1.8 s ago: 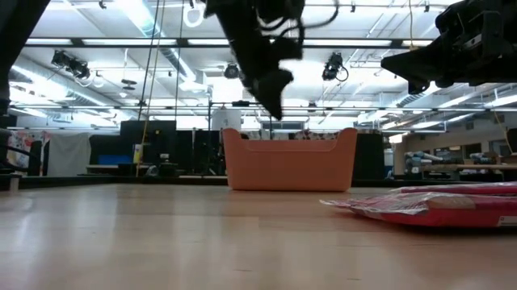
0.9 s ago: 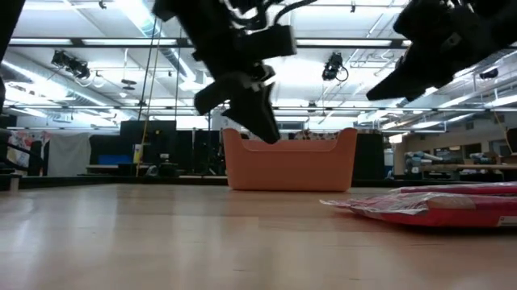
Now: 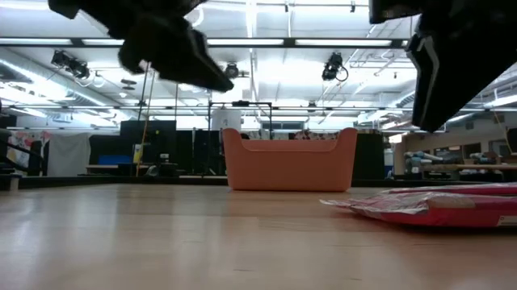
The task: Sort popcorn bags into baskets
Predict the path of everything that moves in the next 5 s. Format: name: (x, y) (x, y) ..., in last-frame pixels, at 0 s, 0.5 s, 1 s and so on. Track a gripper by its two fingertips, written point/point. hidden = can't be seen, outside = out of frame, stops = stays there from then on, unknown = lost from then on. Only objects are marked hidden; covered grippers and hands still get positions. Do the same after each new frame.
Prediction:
red popcorn bag: (469, 194) (469, 194) (469, 194) (469, 194) (465, 195) (460, 195) (456, 187) (453, 172) (419, 141) (370, 113) (332, 107)
robot's left gripper: (236, 85)/(233, 88) (222, 70)/(218, 68) (220, 74)/(216, 71) (205, 102)/(201, 100) (205, 102)/(201, 100) (205, 103)/(200, 101) (205, 103)/(200, 101) (205, 103)/(200, 101) (245, 90)/(242, 89) (306, 97)/(312, 94) (322, 125)/(328, 125)
robot's right gripper: (431, 131)/(421, 126) (468, 121)/(450, 118) (501, 139)/(475, 135) outside outside outside outside outside (491, 89)/(491, 89) (395, 65)/(395, 65) (357, 42)/(357, 42)

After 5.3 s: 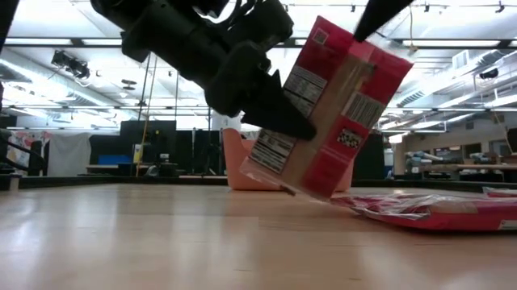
red popcorn bag: (327, 110) (291, 75) (273, 88) (276, 123) (285, 140) (286, 146) (285, 149) stops
red popcorn bag: (453, 213) (453, 213) (453, 213) (453, 213) (453, 213) (453, 213) (453, 213) (433, 208) (409, 202) (386, 196) (383, 196)
robot's left gripper: (316, 134)/(317, 135) (278, 96)/(278, 97) (268, 93)/(269, 94) (265, 137)/(266, 139) (276, 137)/(283, 143) (269, 136)/(274, 143) (297, 126)/(294, 128) (284, 127)/(276, 125) (277, 117)/(263, 114) (283, 140)/(276, 146) (293, 137)/(276, 164)
robot's right gripper: (358, 42)/(358, 42) (411, 54)/(408, 48) (432, 110)/(430, 107) (425, 123)/(424, 120) (423, 119)/(421, 118) (421, 121)/(419, 120) (446, 106)/(429, 108) outside/(511, 166) (415, 200)/(406, 193) (412, 175)/(406, 168) (445, 188)/(436, 180)

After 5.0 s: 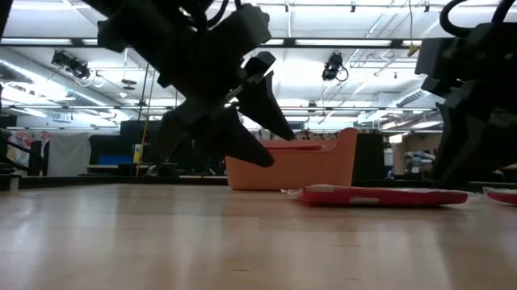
red popcorn bag: (383, 196) (383, 196) (388, 195) (390, 194) (382, 183) (371, 171) (360, 159) (350, 151) (334, 100) (299, 90) (294, 111)
robot's left gripper: (293, 137)/(277, 163) (305, 170)/(290, 200) (312, 178)/(295, 211) (310, 193)/(300, 209) (303, 191)/(302, 192) (301, 150)/(301, 150) (301, 119)/(301, 119) (287, 126)/(285, 128) (244, 139)/(238, 141) (213, 85)/(206, 81) (201, 80)/(194, 75)
robot's right gripper: (445, 188)/(437, 181) (447, 185)/(439, 178) (450, 173)/(442, 167) (446, 178)/(438, 172) (401, 155)/(390, 148) (371, 154)/(360, 138) (360, 169)/(354, 151) (367, 173)/(366, 171) (341, 92)/(341, 91) (298, 90)/(298, 88) (278, 116)/(278, 115)

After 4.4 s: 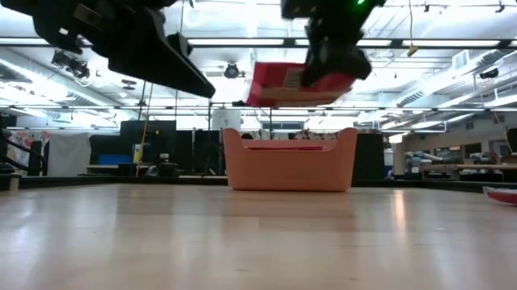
red popcorn bag: (301, 85) (295, 107) (289, 128) (284, 145) stops
red popcorn bag: (509, 196) (509, 196) (509, 196) (509, 196) (509, 196) (509, 196) (444, 195) (362, 195) (280, 194) (280, 194) (285, 194)
robot's left gripper: (215, 93)/(208, 91) (204, 76)/(198, 71) (197, 82)/(191, 76) (187, 97)/(181, 93) (179, 108)/(171, 107) (187, 108)/(179, 108) (189, 110)/(182, 110) (195, 101)/(188, 99) (224, 149)/(217, 156) (226, 174)/(203, 206) (228, 194)/(215, 210)
robot's right gripper: (305, 85)/(304, 83) (281, 111)/(281, 110) (279, 134)/(280, 132) (307, 100)/(307, 100) (429, 104)/(413, 109) outside outside (393, 137)/(381, 129) (399, 141)/(389, 135) (390, 137)/(380, 132) (365, 122)/(356, 119)

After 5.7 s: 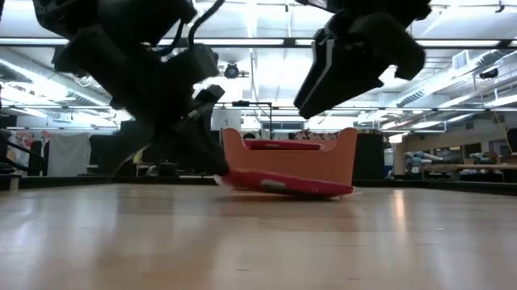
red popcorn bag: (286, 184) (293, 169) (298, 152) (292, 122) (287, 92) (284, 108) (282, 135) stops
robot's left gripper: (229, 176)/(229, 176) (248, 131)/(248, 132) (257, 118)/(257, 118) (257, 97)/(256, 99) (218, 74)/(210, 74) (187, 56)/(181, 53) (155, 52)/(150, 48) (138, 47)/(133, 41) (130, 32)/(125, 26) (128, 38)/(123, 32) (128, 40)/(123, 34)
robot's right gripper: (303, 115)/(297, 106) (292, 129)/(288, 119) (293, 153)/(293, 140) (303, 160)/(303, 159) (293, 85)/(293, 83) (291, 117)/(291, 115) (282, 143)/(283, 139) (296, 107)/(300, 103) (330, 97)/(336, 98) (364, 78)/(367, 85) (380, 67)/(382, 78)

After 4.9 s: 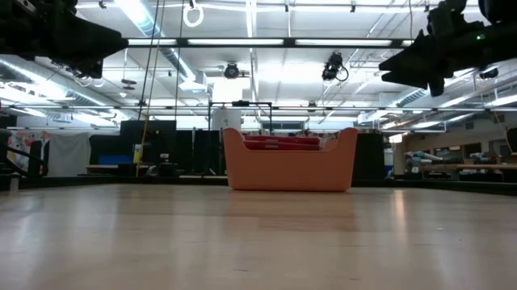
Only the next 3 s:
robot's right gripper: (378, 68)/(380, 77) (385, 68)/(387, 79) (389, 63)/(390, 74) stops

